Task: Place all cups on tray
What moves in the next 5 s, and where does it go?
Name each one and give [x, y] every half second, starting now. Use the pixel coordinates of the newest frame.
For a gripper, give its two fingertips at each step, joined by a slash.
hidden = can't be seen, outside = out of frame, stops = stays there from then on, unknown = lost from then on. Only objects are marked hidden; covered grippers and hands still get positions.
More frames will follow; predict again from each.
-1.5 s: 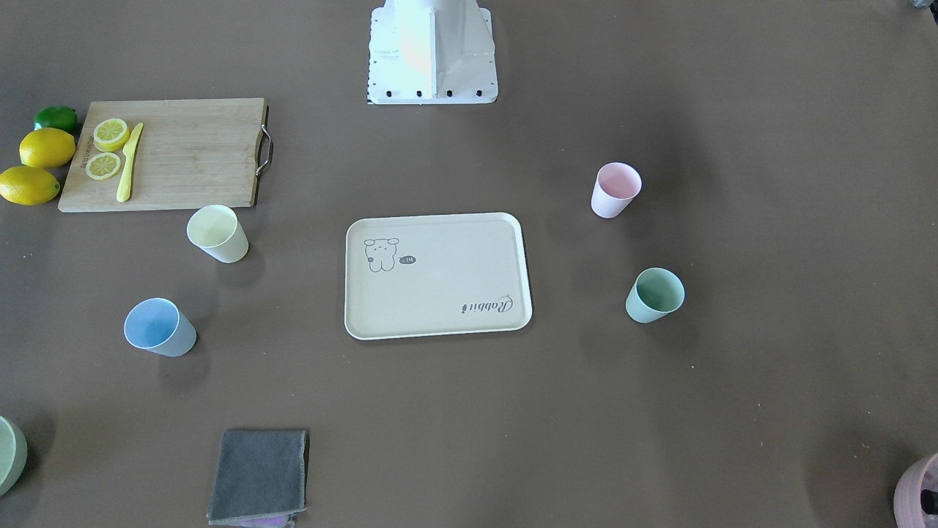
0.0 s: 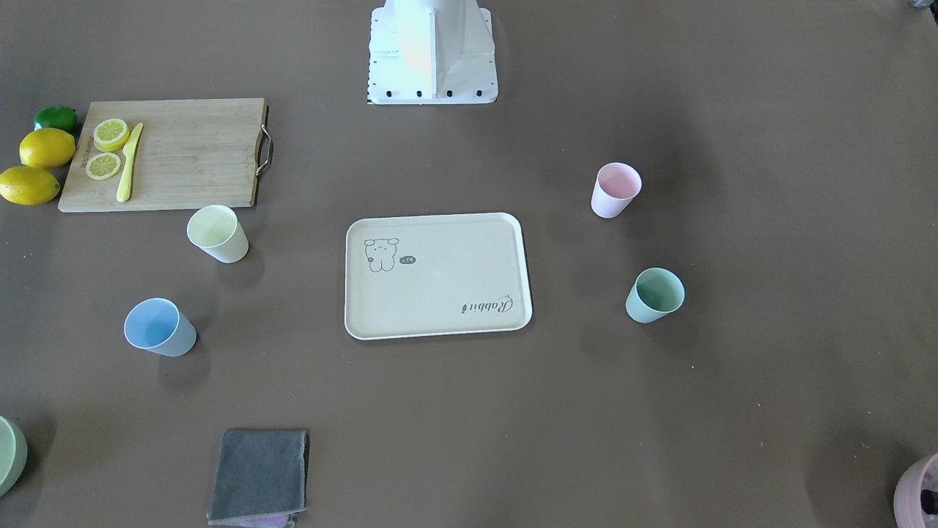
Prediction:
pink cup: [616, 191] [616, 191] [616, 191] [616, 191] [616, 191] [616, 191] [616, 191] [616, 191] [616, 191] [614, 190] [589, 186]
robot's left gripper: outside outside outside outside [917, 234]/[861, 221] [794, 225]/[743, 218] [681, 198]/[633, 194] [661, 189]/[616, 185] [658, 191]/[616, 188] [643, 191]/[619, 189] [630, 185]/[629, 185]

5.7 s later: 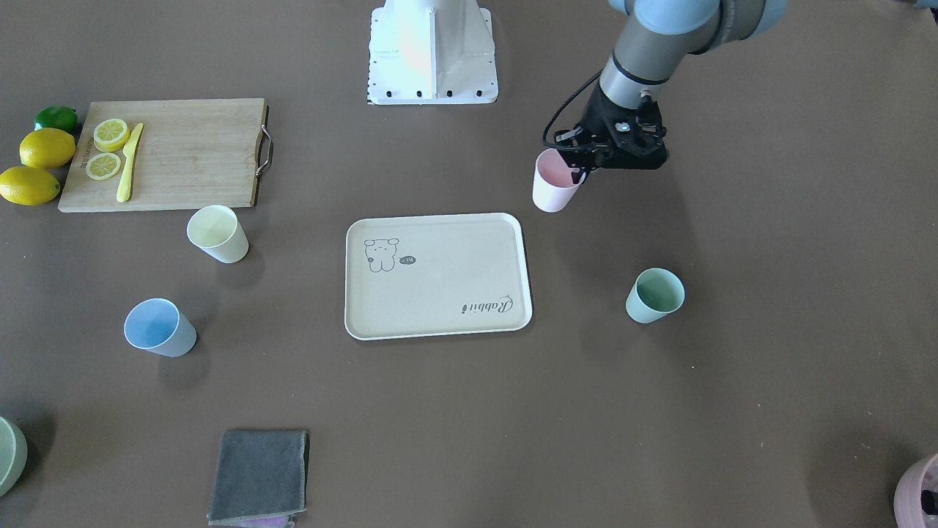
pink cup: [555, 180] [501, 211] [484, 224] [486, 228] stops
pale yellow cup: [218, 233] [218, 233] [218, 233] [218, 233] [218, 233] [218, 233] [218, 233] [219, 234] [228, 235] [259, 235] [290, 236]
robot's left gripper: [551, 181]/[549, 181] [509, 210]/[508, 210] [504, 226]/[502, 226] [507, 230]/[502, 230] [522, 223]/[481, 222] [541, 225]/[488, 224] [557, 229]/[502, 225] [595, 236]/[537, 226] [628, 244]/[568, 233] [691, 263]/[628, 248] [745, 281]/[681, 265]
robot's right gripper: outside outside [26, 205]/outside [46, 206]/outside [107, 215]/[49, 205] [185, 220]/[130, 210] [211, 232]/[159, 223] [217, 230]/[174, 223] [215, 226]/[207, 225] [242, 226]/[240, 225] [300, 236]/[298, 235]

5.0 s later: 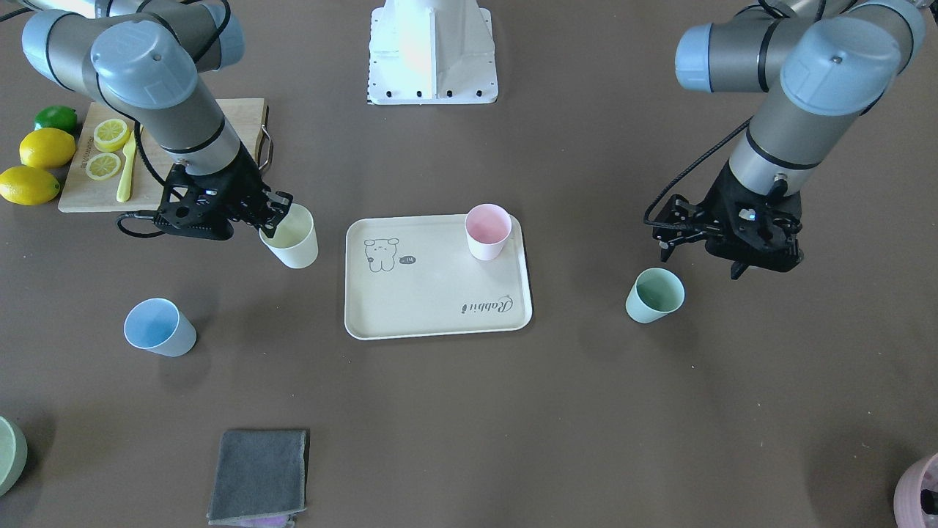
pale yellow cup: [290, 236] [330, 237] [365, 238] stops
green cup: [655, 295] [655, 295] [655, 295] [655, 295] [655, 295] [655, 295] [654, 296] [654, 296] [590, 286] [524, 276] [478, 271]
robot's left gripper: [745, 281]/[681, 265] [776, 298]/[710, 282] [782, 306]/[717, 290] [781, 319]/[717, 302] [760, 307]/[700, 291] [722, 299]/[668, 285] [709, 307]/[665, 295] [676, 302]/[675, 302] [622, 303]/[621, 302] [515, 272]/[513, 271] [501, 273]/[499, 272]
robot's right gripper: [300, 236]/[298, 235] [335, 232]/[333, 232] [347, 231]/[345, 231] [359, 231]/[356, 231] [376, 235]/[348, 229] [367, 246]/[316, 233] [351, 251]/[299, 237] [313, 252]/[257, 238] [250, 256]/[191, 247] [209, 263]/[147, 256] [197, 263]/[135, 256]

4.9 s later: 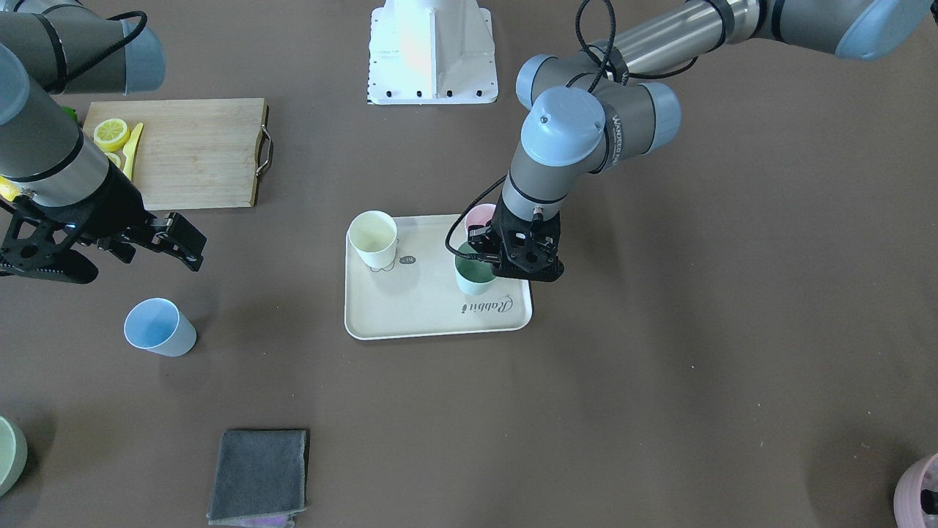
green cup: [476, 268] [483, 278] [490, 288] [493, 289] stops
blue cup: [160, 327] [160, 327] [160, 327] [160, 327] [160, 327] [165, 326] [177, 324] [190, 322] [241, 315] [309, 307] [377, 299]
robot's left gripper: [501, 270]/[499, 270] [508, 282]/[506, 282] [516, 291]/[514, 291] [535, 290]/[489, 286] [544, 293]/[488, 288] [552, 298]/[496, 293] [557, 301]/[501, 296] [589, 306]/[530, 299] [709, 314]/[646, 297] [825, 309]/[759, 296] [875, 301]/[809, 294]
robot's right gripper: [198, 264]/[136, 257] [195, 264]/[133, 257] [185, 269]/[123, 262] [154, 287]/[89, 281] [134, 314]/[71, 311] [158, 322]/[100, 319] [167, 320]/[130, 318] [161, 323]/[159, 323] [218, 313]/[216, 313] [298, 297]/[296, 297] [355, 297]/[353, 296]

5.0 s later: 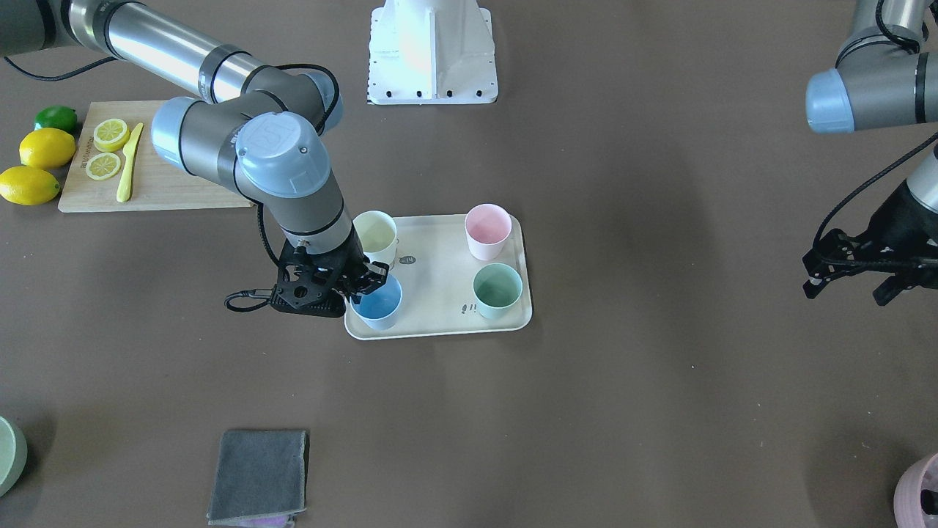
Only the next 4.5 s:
robot's left gripper: [875, 301]/[809, 294] [885, 299]/[819, 294] [890, 298]/[824, 293] outside/[872, 272] outside/[923, 240] outside outside outside stops
robot's right gripper: [355, 297]/[353, 296] [367, 296]/[364, 296] [371, 294]/[330, 288] [235, 280]/[172, 274] [1, 266]/outside outside outside outside stops

